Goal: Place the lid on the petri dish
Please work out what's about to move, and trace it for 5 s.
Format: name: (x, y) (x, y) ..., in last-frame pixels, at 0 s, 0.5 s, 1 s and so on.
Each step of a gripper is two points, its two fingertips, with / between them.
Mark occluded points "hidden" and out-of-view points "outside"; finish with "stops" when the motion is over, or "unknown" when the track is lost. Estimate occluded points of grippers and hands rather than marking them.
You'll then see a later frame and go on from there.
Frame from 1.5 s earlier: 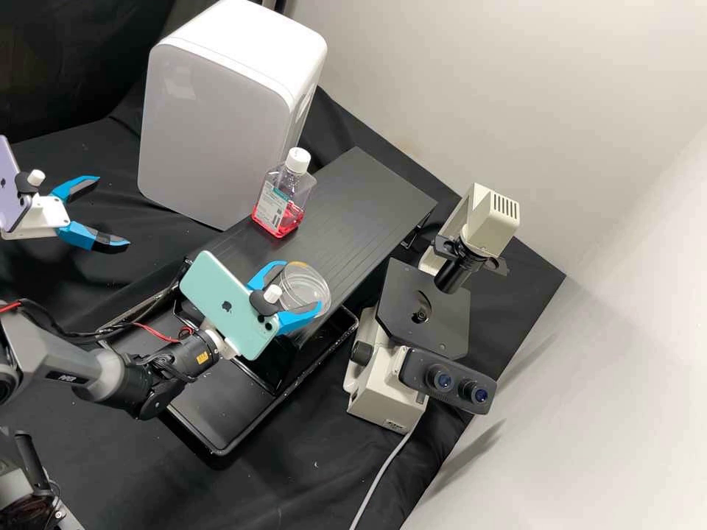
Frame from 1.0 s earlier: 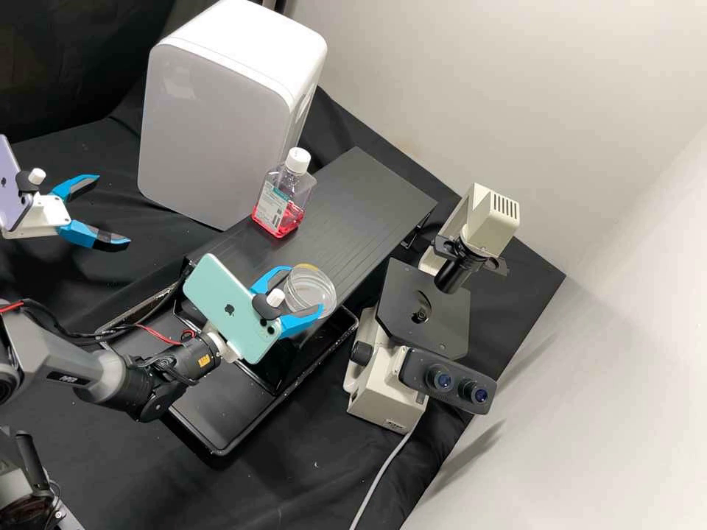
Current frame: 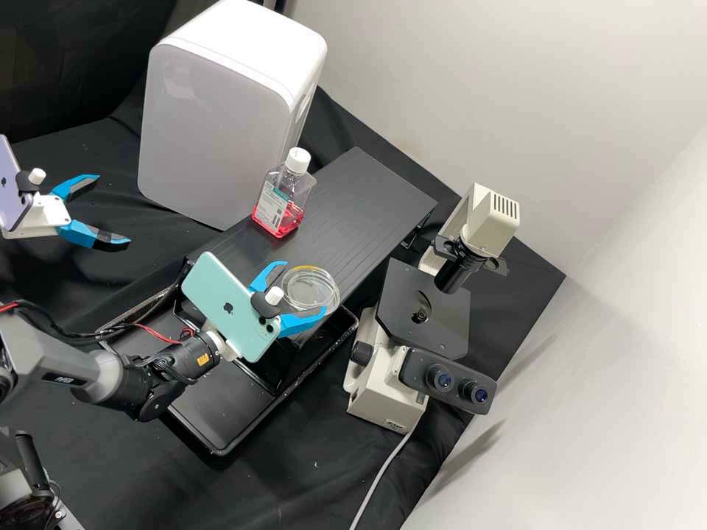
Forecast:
right gripper: (287, 263)/(327, 308) (279, 258)/(332, 319) (273, 264)/(333, 331) (275, 270)/(334, 338) (279, 268)/(338, 336) (282, 265)/(342, 332) (287, 266)/(345, 332) (291, 267)/(347, 328) (298, 269)/(344, 322) (298, 270)/(337, 315) (286, 265)/(325, 307)

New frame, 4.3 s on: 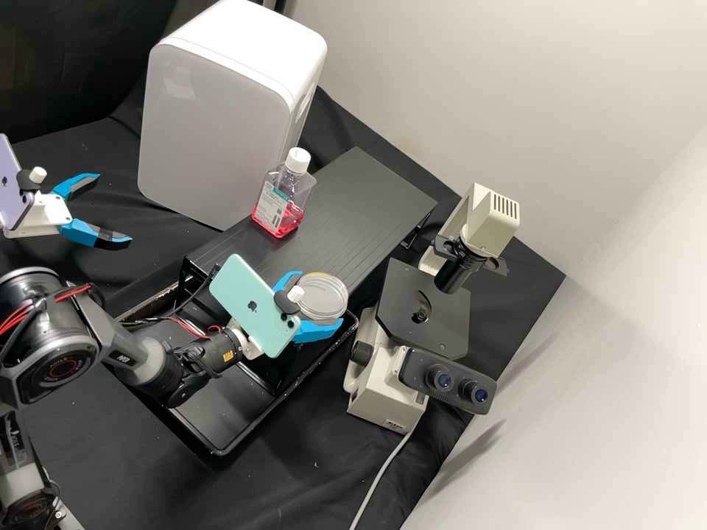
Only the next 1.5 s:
clear petri dish with lid: (320, 298) (309, 291) (297, 284) (291, 280)
right gripper: (303, 273)/(342, 319) (291, 267)/(330, 311) (279, 262)/(318, 302) (273, 258)/(312, 297)

